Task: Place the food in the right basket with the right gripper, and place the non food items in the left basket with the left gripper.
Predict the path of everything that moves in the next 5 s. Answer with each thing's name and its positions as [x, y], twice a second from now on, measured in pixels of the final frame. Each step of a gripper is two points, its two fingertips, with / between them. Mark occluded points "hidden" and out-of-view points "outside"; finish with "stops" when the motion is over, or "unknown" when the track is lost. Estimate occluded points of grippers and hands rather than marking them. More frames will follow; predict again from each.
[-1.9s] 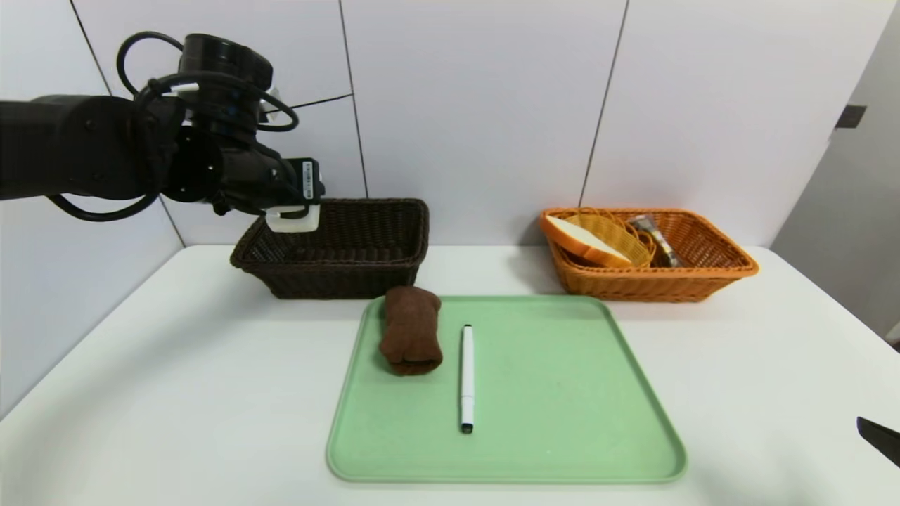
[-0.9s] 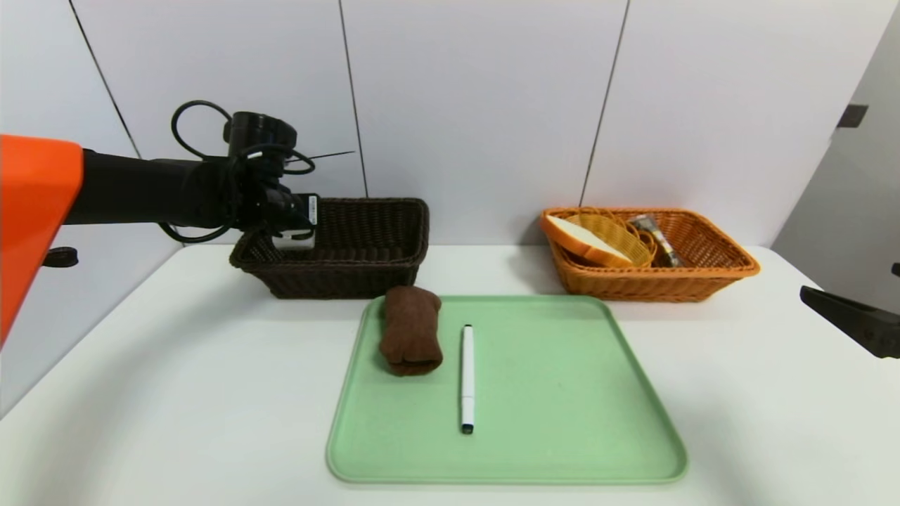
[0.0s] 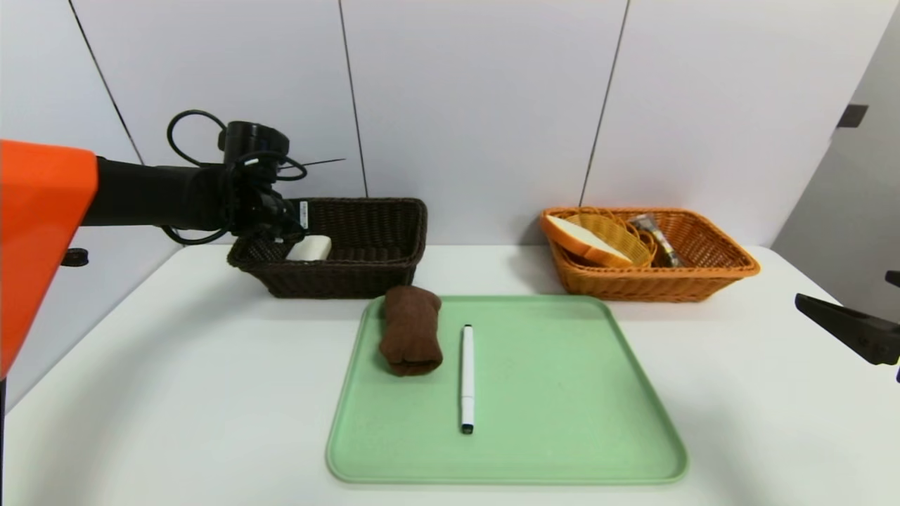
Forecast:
rolled brown towel: [411, 330] [411, 330] [411, 330] [411, 330] [408, 331] [405, 331] [402, 332] [393, 303] [354, 215] [319, 188] [318, 210]
robot's left gripper: [264, 223]/[312, 221] [280, 208]/[340, 208] [318, 254]/[391, 247] [352, 299]/[428, 285] [359, 320]/[431, 312] [371, 331]/[437, 322] [384, 328]/[416, 324] [387, 292]/[401, 291] [340, 203]/[354, 202] [316, 194]/[328, 195] [315, 219]/[326, 220]
robot's right gripper: [810, 306]/[899, 284] [808, 316]/[896, 294] [810, 324]/[898, 301] [811, 332]/[899, 308] [813, 337]/outside [813, 340]/outside [813, 342]/outside [813, 343]/outside [813, 332]/outside stops

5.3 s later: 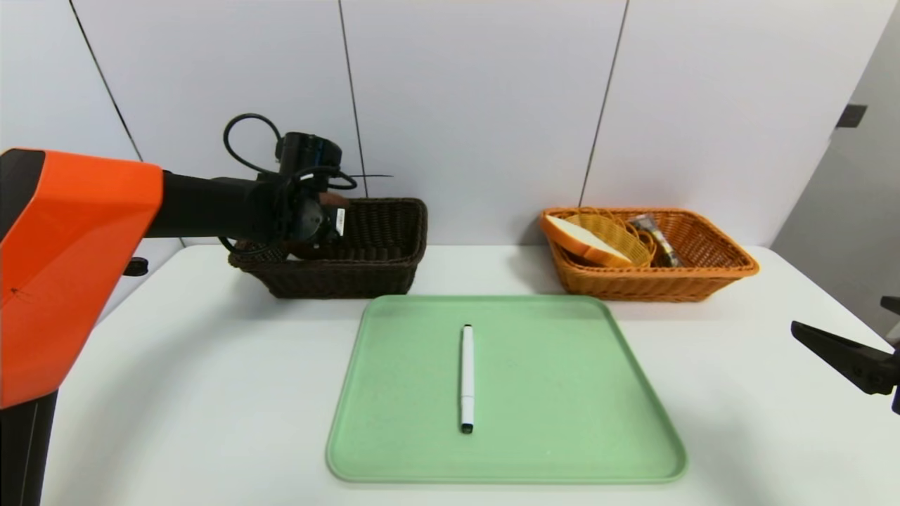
rolled brown towel: [318, 225] [314, 227] [340, 233] stops
robot's left gripper: [300, 221]/[328, 223] [280, 209]/[330, 212] [271, 183]/[331, 186] [331, 217]/[402, 225] [323, 290]/[401, 295] [357, 327]/[439, 331] [395, 321]/[478, 325] [407, 359]/[485, 364] [412, 379]/[486, 381] [418, 384]/[490, 384] [415, 390]/[486, 391]
robot's right gripper: [807, 334]/[895, 310] [807, 334]/[895, 310] [808, 336]/[896, 312] [808, 339]/[897, 314] [806, 355]/[894, 328] [811, 366]/[899, 338] [816, 376]/outside [818, 373]/outside [822, 360]/outside stops

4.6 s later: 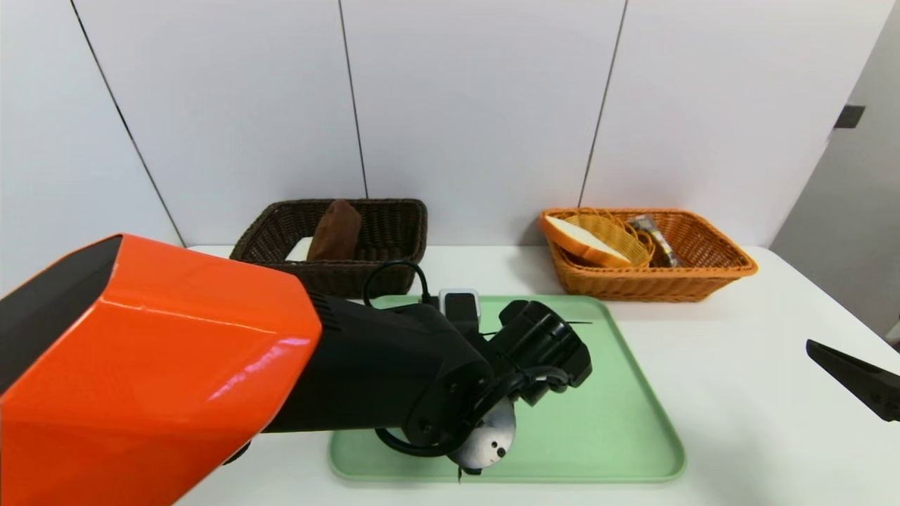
robot's left gripper: [418, 385]/[490, 385] [414, 391]/[485, 392] [425, 393]/[467, 394] [426, 397]/[460, 397] [425, 395]/[459, 396] [439, 389]/[451, 389] [441, 364]/[450, 364] [405, 297]/[414, 297] [345, 212]/[353, 212] [350, 217]/[357, 217] [343, 221]/[369, 220]
robot's right gripper: [822, 354]/outside [823, 357]/outside [823, 358]/outside [823, 359]/outside [825, 361]/outside [825, 363]/outside [822, 371]/outside stops

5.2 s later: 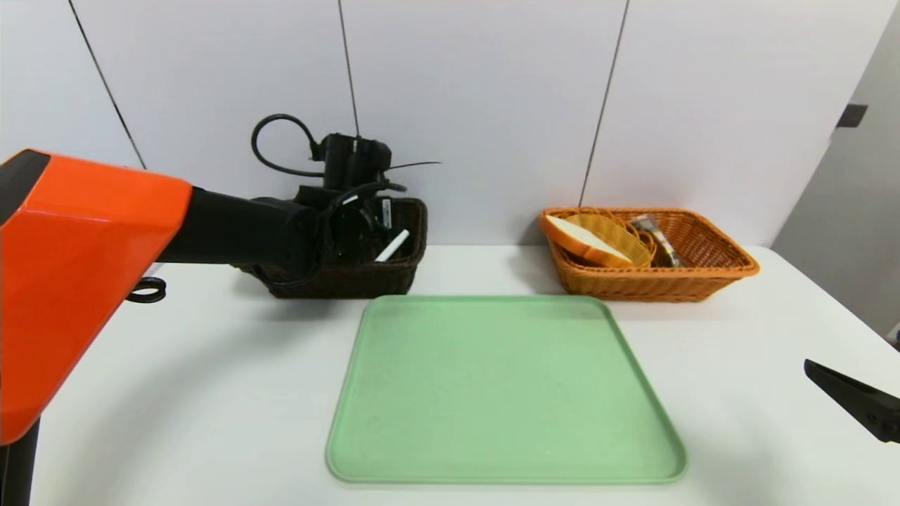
robot's left gripper: [341, 207]/[377, 205] [301, 180]/[357, 174] [124, 186]/[209, 184] [9, 253]/[120, 247] outside/[69, 352] outside/[47, 426] outside/[45, 483] outside/[25, 499] outside/[3, 505] outside outside
robot's right gripper: [821, 374]/outside [829, 349]/outside [845, 312]/outside [868, 321]/outside [889, 381]/outside [894, 496]/outside outside stops

